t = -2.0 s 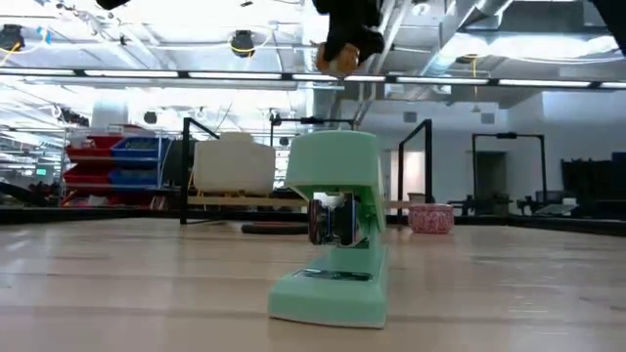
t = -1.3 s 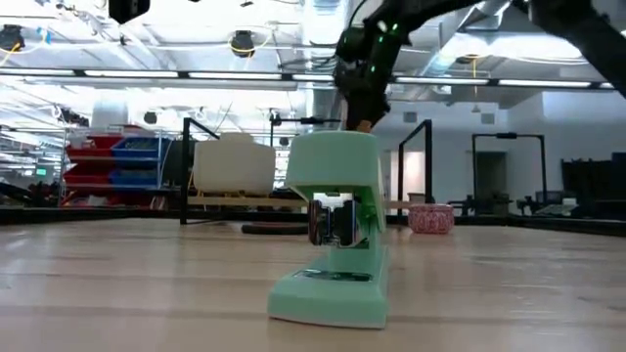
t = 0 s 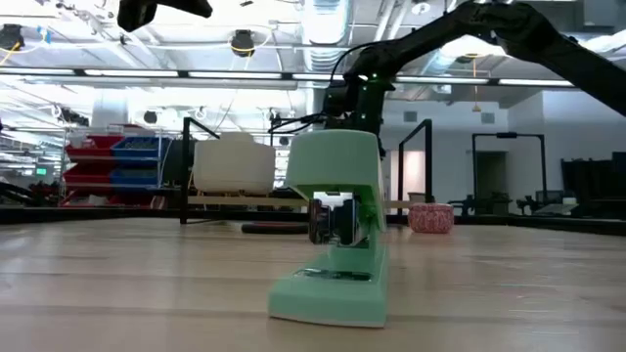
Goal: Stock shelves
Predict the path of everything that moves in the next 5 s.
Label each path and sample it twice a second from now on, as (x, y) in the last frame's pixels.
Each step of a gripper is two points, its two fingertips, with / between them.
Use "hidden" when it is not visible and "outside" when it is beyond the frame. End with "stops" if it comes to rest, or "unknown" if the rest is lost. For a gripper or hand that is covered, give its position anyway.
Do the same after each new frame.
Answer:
left gripper: (206, 17)/(212, 11) (206, 17)/(212, 11) (206, 17)/(212, 11) (206, 16)/(212, 11) (206, 16)/(211, 10) (206, 15)/(211, 9) (201, 10)/(206, 6) (195, 5)/(201, 2) stops
right gripper: (358, 193)/(375, 192) (357, 192)/(374, 191) (354, 192)/(374, 191) (354, 181)/(376, 182) (363, 130)/(386, 137) (373, 78)/(395, 93) (407, 83)/(438, 95) (433, 125)/(475, 130) (422, 167)/(469, 168) (412, 208)/(463, 205) (410, 226)/(460, 222)

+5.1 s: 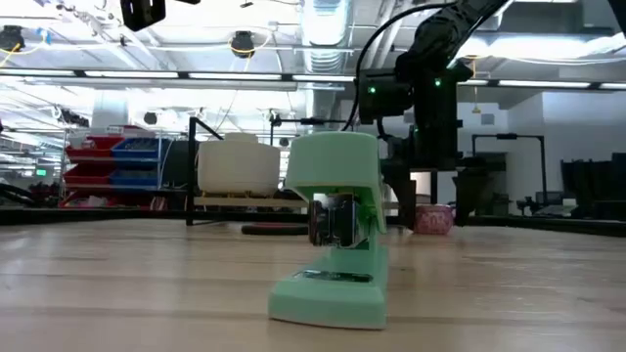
red patterned tape roll: (430, 219) (425, 219) (427, 219) (430, 196) (376, 94) (383, 101) (383, 148) (385, 173) (387, 179) (389, 185) (390, 192)
right gripper: (410, 230)/(460, 226) (401, 229)/(446, 225) (403, 228)/(448, 223) (406, 201)/(453, 197) (355, 95)/(396, 99) (373, 105)/(393, 100) (381, 157)/(388, 147) (386, 180)/(391, 172) (388, 187)/(392, 179) (389, 194)/(393, 186) (390, 200)/(394, 193)

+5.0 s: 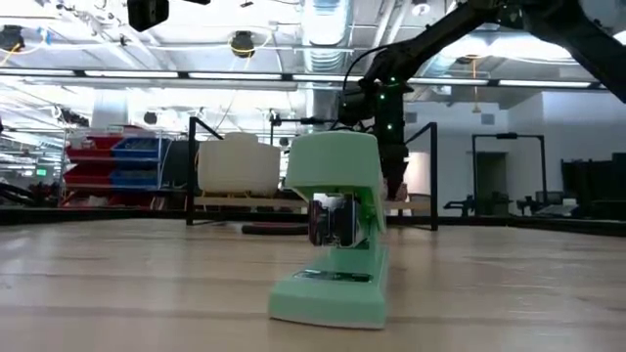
mint green stapler: (335, 231) (335, 231) (335, 231) (335, 231) (335, 231) (335, 231) (335, 231) (335, 231) (328, 217) (311, 182) (295, 147)
left gripper: (204, 4)/(210, 1) outside outside outside (198, 36)/(204, 28) (265, 40)/(278, 29) (396, 49)/(458, 15) (349, 79)/(451, 39) (287, 145)/(398, 103) (282, 157)/(366, 130) (277, 170)/(333, 157)

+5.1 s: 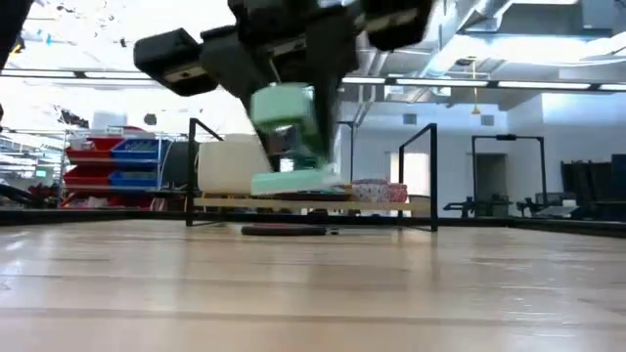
mint green stapler: (291, 140) (247, 168) (202, 197) (188, 209) (193, 210) (196, 210) stops
left gripper: (276, 172)/(327, 162) (235, 189)/(272, 184) (195, 206)/(217, 206) (180, 214)/(199, 216) (180, 212)/(205, 214) (173, 198)/(202, 196) (193, 160)/(217, 153) (192, 184)/(212, 180) (180, 212)/(195, 212) (177, 211)/(188, 210) (87, 143)/(112, 138)

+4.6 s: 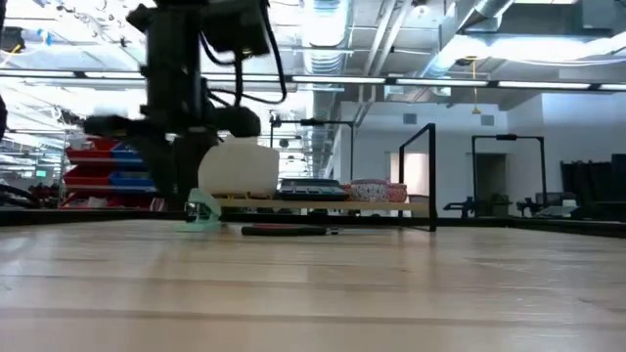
black computer mouse: hidden hidden hidden hidden hidden hidden hidden (244, 171) (241, 188) (239, 204) (239, 207)
left gripper: (173, 208)/(184, 207) (66, 127)/(94, 121) outside outside outside outside outside (218, 182)/(270, 171) (216, 197)/(267, 188) (215, 212)/(265, 205) (214, 216)/(265, 208)

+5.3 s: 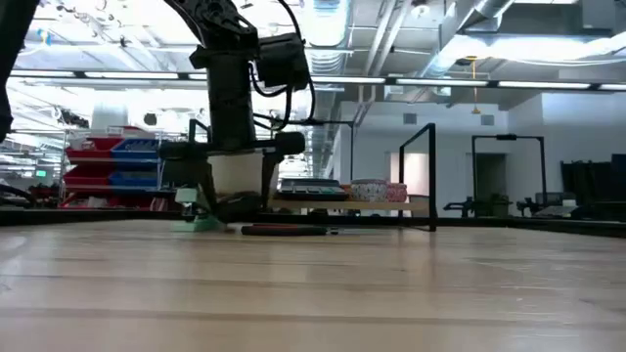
black computer mouse: (239, 207) (235, 207) (232, 218) stops
left gripper: (214, 216)/(265, 208) (210, 215)/(260, 211) (209, 216)/(264, 210) (232, 196)/(290, 183) (238, 218)/(286, 212) (236, 223)/(276, 219) (247, 222)/(282, 214) (293, 155)/(332, 141) (387, 46)/(398, 40) (413, 74)/(427, 58) (365, 100)/(379, 84)

